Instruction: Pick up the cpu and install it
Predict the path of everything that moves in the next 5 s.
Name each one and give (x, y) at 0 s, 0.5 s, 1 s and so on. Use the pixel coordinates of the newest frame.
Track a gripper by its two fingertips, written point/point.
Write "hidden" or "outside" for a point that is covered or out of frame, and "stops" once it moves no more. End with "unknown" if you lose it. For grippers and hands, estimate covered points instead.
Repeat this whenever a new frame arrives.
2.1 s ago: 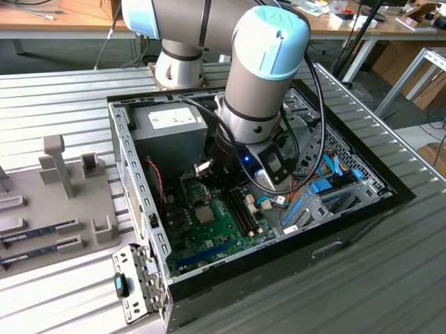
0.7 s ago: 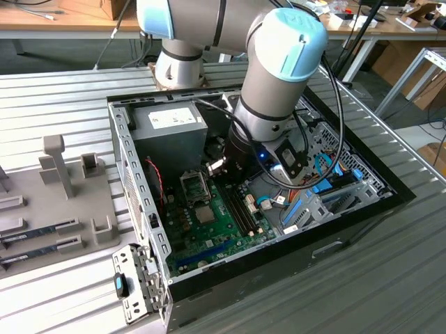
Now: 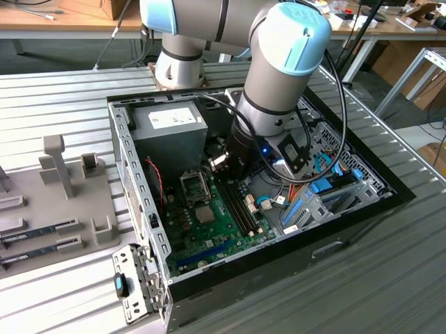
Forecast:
gripper: (233, 188)/(232, 188) (231, 183)/(231, 183) (228, 175)/(228, 175) (227, 174)/(227, 174) (227, 174)/(227, 174) (227, 174)/(227, 174) (227, 174)/(226, 174) (225, 172)/(225, 172) (222, 166)/(222, 166) (220, 165)/(220, 165) (218, 165)/(218, 165)

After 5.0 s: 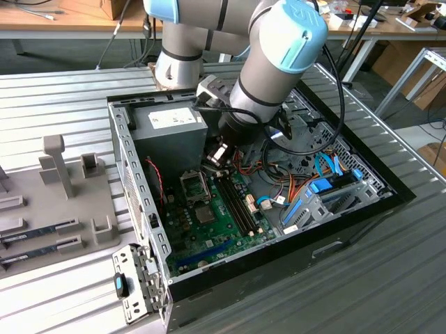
gripper: (218, 165)/(218, 165) (216, 165)/(216, 165) (215, 166)/(215, 166) (213, 167)/(213, 167) (212, 167)/(212, 167) (210, 167)/(210, 167) (208, 166)/(208, 167) (207, 168)/(207, 168) stops

